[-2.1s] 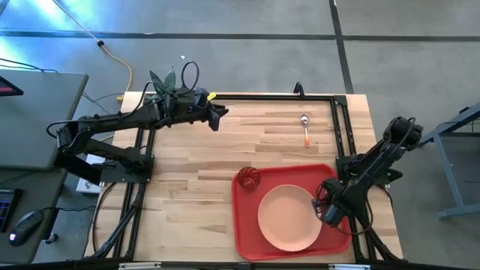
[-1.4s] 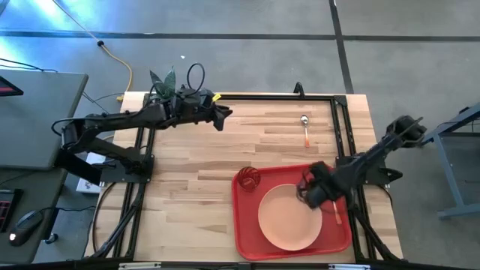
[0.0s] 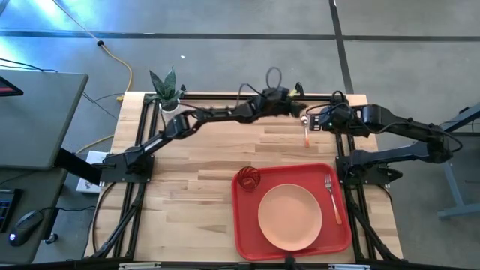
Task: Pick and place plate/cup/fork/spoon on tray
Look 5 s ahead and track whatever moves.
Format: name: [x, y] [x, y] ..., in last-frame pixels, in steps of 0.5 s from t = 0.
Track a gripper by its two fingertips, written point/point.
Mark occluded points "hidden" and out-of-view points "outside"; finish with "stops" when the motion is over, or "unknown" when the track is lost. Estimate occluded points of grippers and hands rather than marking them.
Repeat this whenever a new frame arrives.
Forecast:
robot's left gripper: [304, 105]/[308, 106] [302, 126]/[305, 130] [294, 90]/[297, 95] [265, 61]/[268, 66] [244, 67]/[248, 71] [233, 79]/[237, 83] stops
robot's right gripper: [322, 122]/[322, 122] [322, 123]/[322, 123] [320, 121]/[321, 121] [302, 125]/[305, 124] [305, 132]/[308, 130] [302, 144]/[305, 144] [301, 145]/[301, 145] [298, 147]/[298, 147] [295, 148]/[295, 148] [291, 154]/[294, 152] [282, 143]/[285, 139]

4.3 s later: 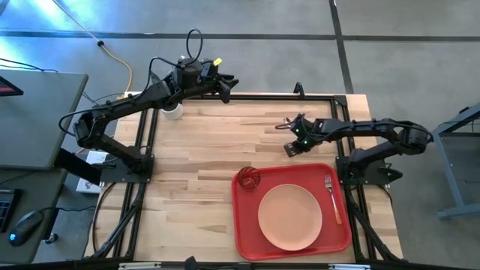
orange-handled spoon: [298, 132] [298, 132] [298, 132] [298, 132] [297, 132] [307, 136] hidden hidden [327, 197] [326, 201] [326, 203]
robot's left gripper: [234, 77]/[238, 81] [234, 77]/[238, 81] [235, 80]/[239, 83] [234, 76]/[239, 80] [235, 78]/[239, 82] [236, 80]/[240, 83] [237, 79]/[241, 82] [239, 83]/[244, 86] [240, 85]/[245, 88] [243, 90]/[247, 93] [244, 103]/[249, 106]
robot's right gripper: [293, 151]/[294, 151] [284, 150]/[288, 147] [286, 139]/[290, 134] [293, 134]/[299, 129] [295, 134]/[296, 134] [297, 133]/[297, 133] [320, 160]/[320, 160] [323, 181]/[323, 181] [327, 201]/[327, 201] [328, 203]/[329, 203] [323, 204]/[329, 203]

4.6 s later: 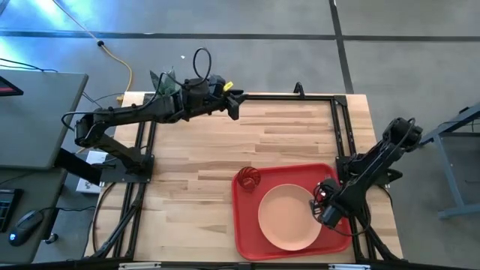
red tray: [291, 212] [291, 212] [291, 212] [291, 212] [291, 212] [291, 213] [292, 213] [287, 215] [277, 217] [269, 209] [261, 192]
pink plate: [290, 218] [289, 218] [288, 218] [288, 218] [288, 218] [288, 218] [289, 218] [285, 219] [277, 221] [268, 213] [258, 195]
red translucent cup: [248, 179] [248, 179] [248, 179] [248, 179] [248, 179] [248, 179] [248, 179] [247, 178] [245, 177] [242, 169] [232, 155]
orange-handled fork: [333, 200] [333, 200] [333, 200] [333, 200] [333, 200] [333, 200] [334, 200] [331, 204] [325, 213] [317, 208] [305, 185]
orange-handled spoon: [326, 202] [326, 203] [325, 204] [325, 204] [325, 204] [325, 204] [325, 204] [323, 207] [318, 214] [310, 208] [298, 186]
robot's left gripper: [243, 92]/[247, 95] [242, 115]/[247, 118] [217, 151]/[222, 155] [227, 173]/[231, 176] [234, 179]/[237, 181] [234, 176]/[235, 177] [234, 178]/[237, 181] [233, 178]/[235, 180] [232, 175]/[233, 176] [227, 167]/[228, 168] [214, 154]/[215, 155]
robot's right gripper: [327, 204]/[328, 204] [321, 203]/[327, 201] [311, 190]/[316, 189] [311, 176]/[315, 175] [310, 171]/[314, 170] [309, 170]/[313, 170] [308, 171]/[312, 171] [307, 171]/[311, 171] [305, 171]/[308, 171] stops

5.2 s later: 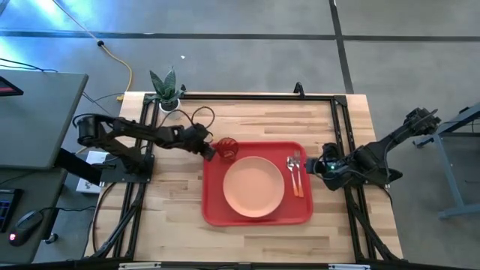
red tray: [257, 184] [249, 178] [244, 174] stops
pink plate: [253, 187] [246, 181] [242, 177] stops
red translucent cup: [227, 149] [221, 144] [217, 140] stops
orange-handled fork: [299, 174] [292, 170] [287, 167] stops
orange-handled spoon: [293, 176] [286, 172] [282, 169] stops
robot's left gripper: [210, 150]/[211, 151] [203, 142]/[204, 143] [201, 140]/[203, 141] [199, 139]/[204, 142] [198, 129]/[204, 133] [196, 112]/[201, 116] [193, 95]/[198, 100] [195, 86]/[197, 89] [194, 78]/[194, 78] [207, 90]/[207, 90] [227, 119]/[227, 119]
robot's right gripper: [304, 165]/[308, 166] [304, 163]/[308, 164] [303, 160]/[307, 161] [303, 157]/[307, 157] [301, 156]/[306, 156] [291, 138]/[295, 138] [283, 117]/[285, 117] [281, 114]/[283, 111] [281, 118]/[281, 118] [258, 120]/[258, 120] [233, 144]/[233, 144]

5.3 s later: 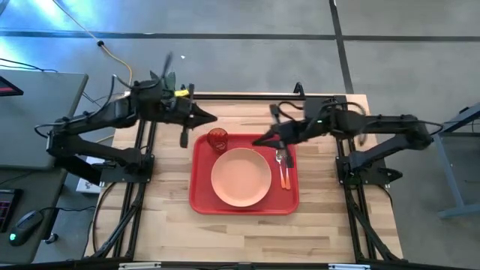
robot's left gripper: [217, 119]/[217, 119] [216, 121]/[216, 121] [213, 127]/[213, 127] [196, 131]/[196, 131] [185, 134]/[185, 134] [187, 135]/[187, 135] [180, 137]/[180, 137] [184, 141]/[184, 141] [185, 145]/[185, 145] [187, 144]/[187, 144] [187, 140]/[187, 140]
robot's right gripper: [252, 144]/[252, 144] [285, 141]/[285, 141] [296, 143]/[296, 143] [299, 152]/[299, 152] [313, 145]/[313, 145] [309, 148]/[309, 148] [310, 154]/[310, 154] stops

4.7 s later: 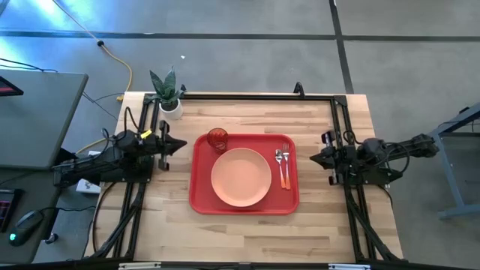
robot's left gripper: [187, 143]/[187, 143] [188, 143]/[188, 143] [188, 147]/[188, 147] [187, 153]/[187, 153] stops
robot's right gripper: [311, 158]/[311, 158] [309, 153]/[309, 153] [310, 150]/[310, 150] [308, 152]/[308, 152] [305, 151]/[305, 151] [302, 154]/[302, 154] stops

